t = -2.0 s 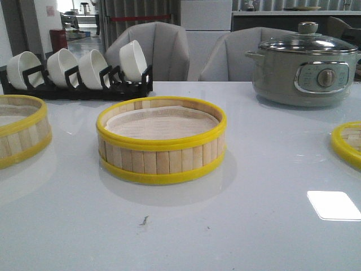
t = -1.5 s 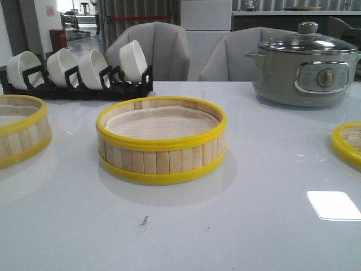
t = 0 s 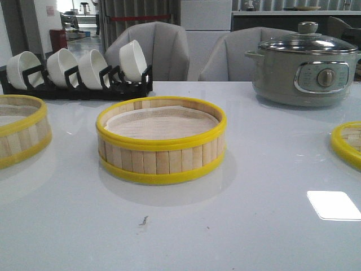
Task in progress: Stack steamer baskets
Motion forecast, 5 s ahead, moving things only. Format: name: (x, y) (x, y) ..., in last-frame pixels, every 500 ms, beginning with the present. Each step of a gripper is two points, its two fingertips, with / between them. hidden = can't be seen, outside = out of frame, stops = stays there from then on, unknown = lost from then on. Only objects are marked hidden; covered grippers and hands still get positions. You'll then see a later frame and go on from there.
left gripper: outside outside outside outside outside outside outside outside outside (0, 76)/(20, 81) (7, 101)/(36, 106)

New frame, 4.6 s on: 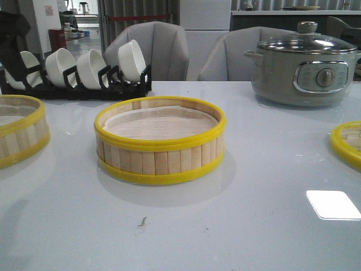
bamboo steamer basket with yellow rims: (20, 130) (20, 130) (35, 116) (71, 82) (114, 79) (148, 104) (153, 107) (155, 107) (155, 107) (158, 108) (160, 109)
left gripper: (0, 76)/(20, 81) (10, 109)/(41, 115) (41, 110)/(74, 117) (103, 67)/(124, 72) (163, 62)/(176, 67) (200, 96)/(214, 100) (207, 103)/(221, 107) (210, 104)/(223, 107) (210, 104)/(226, 108) (209, 103)/(237, 109) (208, 101)/(249, 110)

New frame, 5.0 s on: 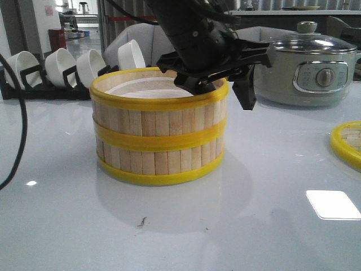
left gripper: (208, 101)/(249, 110) (200, 64)/(226, 68) (195, 37)/(209, 37) outside outside outside outside outside outside outside outside

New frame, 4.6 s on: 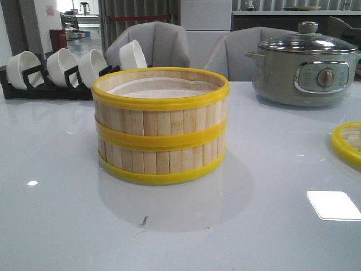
woven steamer lid with yellow rim: (349, 143) (349, 143) (349, 143) (349, 143) (349, 143) (349, 143) (348, 143) (348, 141) (347, 124) (316, 97) (245, 76)

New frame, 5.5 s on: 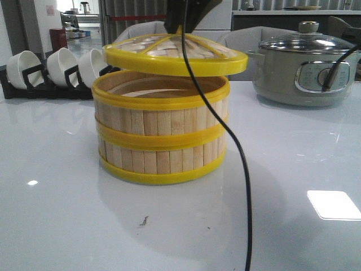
woven steamer lid with yellow rim: (175, 55) (164, 69) (161, 76) stops
right gripper: (171, 32)/(187, 32) (159, 47)/(175, 46) (156, 55)/(172, 54) (157, 55)/(172, 54) (157, 55)/(173, 54) (156, 54)/(172, 54) (151, 53)/(174, 51) outside outside outside outside

